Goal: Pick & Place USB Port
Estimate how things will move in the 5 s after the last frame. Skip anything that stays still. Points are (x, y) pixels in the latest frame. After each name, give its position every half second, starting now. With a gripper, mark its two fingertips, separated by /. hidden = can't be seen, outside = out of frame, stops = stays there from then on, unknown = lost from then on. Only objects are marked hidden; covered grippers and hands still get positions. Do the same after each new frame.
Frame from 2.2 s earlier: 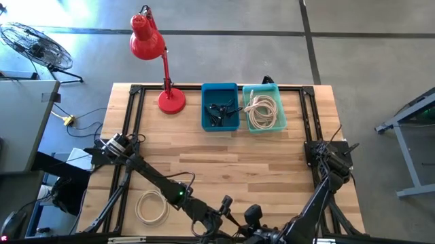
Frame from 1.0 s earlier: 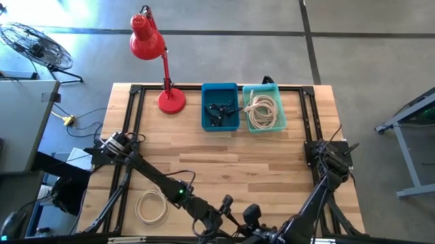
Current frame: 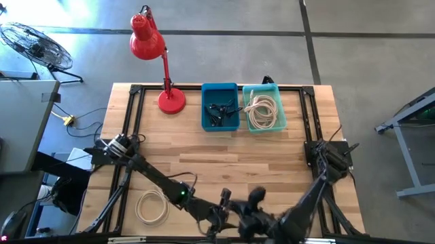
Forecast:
black USB cable: (228, 217) (227, 217) (232, 221) (236, 216) (240, 220) (243, 212) (239, 209) (240, 206) (240, 197) (236, 160) (231, 124)
robot's left gripper: (242, 218)/(238, 230) (243, 215)/(239, 227) (246, 207)/(242, 219) (248, 206)/(245, 218) (249, 202)/(247, 215) (249, 205)/(246, 217) (250, 207)/(246, 220) (249, 208)/(248, 209) (245, 200)/(244, 200) (237, 154)/(237, 154) (223, 115)/(223, 115)
robot's right gripper: (231, 202)/(231, 201) (233, 204)/(234, 204) (241, 207)/(241, 206) (244, 205)/(244, 204) (248, 210)/(248, 210) (251, 204)/(251, 203) (249, 201)/(249, 200) (250, 203)/(251, 202) (252, 210)/(254, 202) (257, 209)/(261, 200) (264, 215)/(267, 206)

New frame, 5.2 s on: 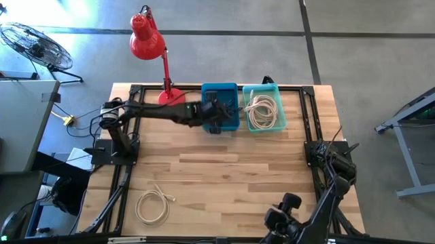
black USB cable: (230, 109) (228, 110) (226, 110) (223, 111) (222, 112) stops
robot's left gripper: (223, 109)/(223, 109) (216, 116)/(216, 116) (213, 117)/(214, 121) (214, 119)/(215, 123) (221, 117)/(221, 122) (220, 144)/(218, 150) (186, 185)/(182, 189) (165, 177)/(162, 182) (155, 189)/(153, 195) stops
robot's right gripper: (269, 212)/(273, 204) (270, 204)/(274, 197) (267, 203)/(271, 195) (265, 202)/(269, 194) (264, 202)/(268, 195) (263, 202)/(267, 195) (262, 204)/(265, 196) (259, 202)/(262, 194) (256, 202)/(260, 194) (256, 204)/(259, 196) (254, 206)/(257, 198)

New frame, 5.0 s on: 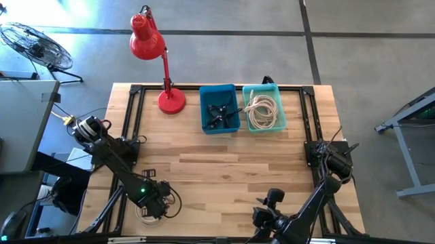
coiled white cable: (153, 207) (154, 206) (155, 206) (156, 205) (156, 205) (162, 206) (174, 206) (187, 206) (197, 208) (200, 211) (204, 214)
robot's left gripper: (154, 190)/(154, 196) (154, 191)/(154, 197) (153, 188)/(154, 193) (155, 189)/(155, 194) (155, 188)/(156, 193) (155, 190)/(155, 191) (165, 183)/(165, 184) (190, 185)/(190, 185) (199, 192)/(199, 193) (200, 194)/(200, 195) (209, 200)/(209, 201)
robot's right gripper: (254, 206)/(257, 198) (254, 206)/(257, 198) (254, 207)/(257, 198) (254, 207)/(257, 198) (254, 207)/(257, 198) (254, 207)/(257, 198) (253, 206)/(255, 197) (253, 206)/(255, 197) (245, 207)/(247, 199) (227, 218)/(226, 210) (220, 230)/(218, 226)

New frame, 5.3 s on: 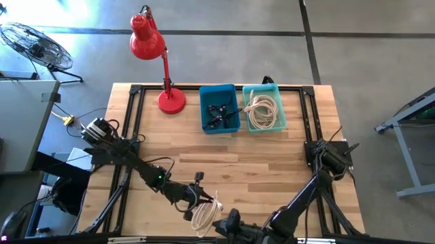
coiled white cable: (206, 216) (207, 214) (209, 213) (211, 209) (226, 204) (240, 183) (253, 140) (257, 115) stops
robot's right gripper: (217, 229)/(214, 224) (213, 223)/(210, 217) (211, 219)/(210, 216) (213, 212)/(213, 212) (223, 211)/(223, 211) (243, 186)/(243, 185) (257, 142)/(258, 141) (268, 113)/(268, 113) (265, 108)/(265, 107) (265, 109)/(266, 108) (260, 112)/(265, 107)

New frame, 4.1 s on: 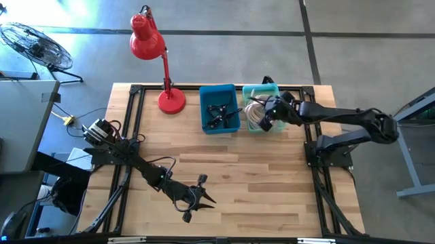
robot's left gripper: (216, 204)/(215, 208) (216, 204)/(215, 208) (218, 197)/(217, 201) (218, 173)/(218, 177) (210, 136)/(210, 139) (178, 132)/(178, 132) (160, 123)/(160, 123) (162, 132)/(162, 132) (169, 150)/(169, 150) (169, 161)/(169, 161) (170, 159)/(170, 159)
robot's right gripper: (265, 108)/(265, 108) (264, 110)/(266, 108) (259, 111)/(263, 106) (249, 97)/(253, 92) (242, 112)/(242, 107) (274, 127)/(274, 127) (288, 133)/(288, 133) (288, 140)/(288, 140) (279, 152)/(279, 152) (277, 156)/(277, 156) (276, 147)/(276, 147)

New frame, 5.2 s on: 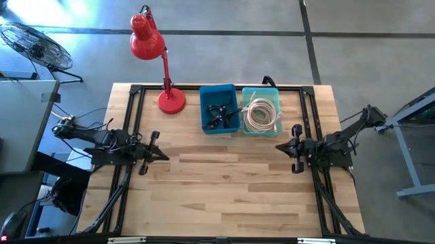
robot's right gripper: (276, 147)/(276, 147) (273, 145)/(273, 145) (271, 142)/(271, 142) (270, 135)/(270, 135) (271, 129)/(271, 129) stops

